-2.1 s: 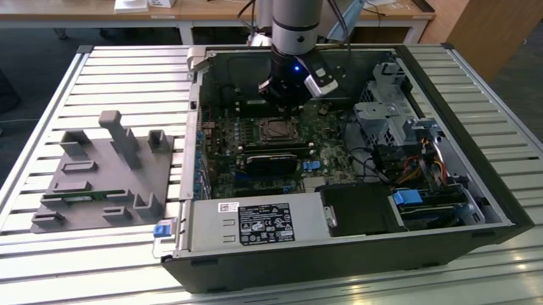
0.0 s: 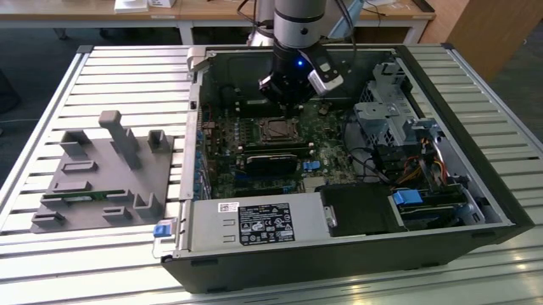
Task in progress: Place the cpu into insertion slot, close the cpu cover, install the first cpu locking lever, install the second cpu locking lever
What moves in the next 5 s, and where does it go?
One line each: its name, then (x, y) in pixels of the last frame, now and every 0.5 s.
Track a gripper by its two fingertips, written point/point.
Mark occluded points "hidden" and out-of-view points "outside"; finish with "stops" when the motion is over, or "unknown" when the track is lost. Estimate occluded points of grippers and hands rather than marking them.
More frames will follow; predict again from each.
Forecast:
gripper: (287, 121)/(287, 121) (288, 119)/(287, 119) (288, 121)/(288, 121) (289, 125)/(289, 125) stops

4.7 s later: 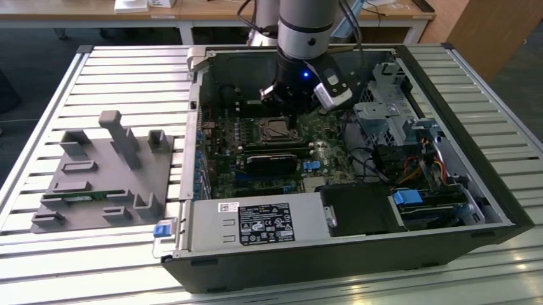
metal cpu locking lever: (295, 131) (294, 131) (293, 131) (292, 131) (291, 132) (289, 132) (287, 133) (285, 134) stops
gripper: (290, 131)/(290, 131) (289, 128)/(289, 128) (289, 129)/(289, 129) (288, 131)/(288, 131) (289, 134)/(288, 134) (286, 135)/(286, 136) (282, 136)/(281, 136) (276, 137)/(275, 137) (274, 140)/(274, 140) stops

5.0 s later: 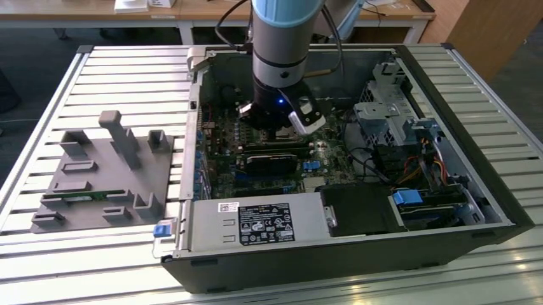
gripper: (271, 141)/(271, 141) (266, 142)/(266, 142) (266, 144)/(266, 144) (266, 144)/(266, 144) (265, 145)/(265, 145) (263, 145)/(263, 145) stops

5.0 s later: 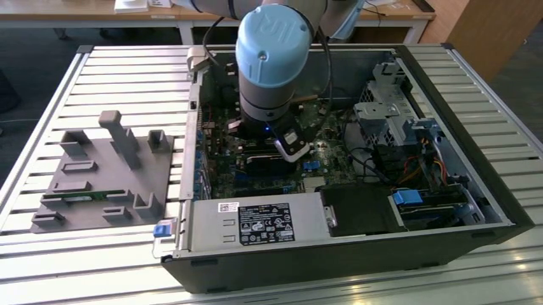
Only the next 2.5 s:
gripper: (260, 145)/(260, 145) (259, 143)/(259, 143) (258, 143)/(258, 143) (258, 140)/(258, 140) (259, 136)/(258, 136) (259, 132)/(258, 132)

